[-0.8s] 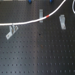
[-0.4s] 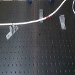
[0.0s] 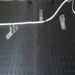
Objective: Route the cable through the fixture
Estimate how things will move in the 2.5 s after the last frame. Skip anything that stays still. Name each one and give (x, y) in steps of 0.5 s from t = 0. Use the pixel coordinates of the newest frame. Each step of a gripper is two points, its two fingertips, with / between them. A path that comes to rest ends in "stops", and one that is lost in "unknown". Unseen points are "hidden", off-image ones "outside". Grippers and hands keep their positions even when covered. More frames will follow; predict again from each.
white cable with red band: (43, 22) (42, 22) (41, 21) (39, 21) (38, 22) (38, 22)
robot gripper: (69, 2)/(69, 0) (65, 5)/(65, 3) (61, 9)/(61, 7) (57, 12)/(57, 10) (55, 16)/(55, 14) (53, 20)/(53, 18)

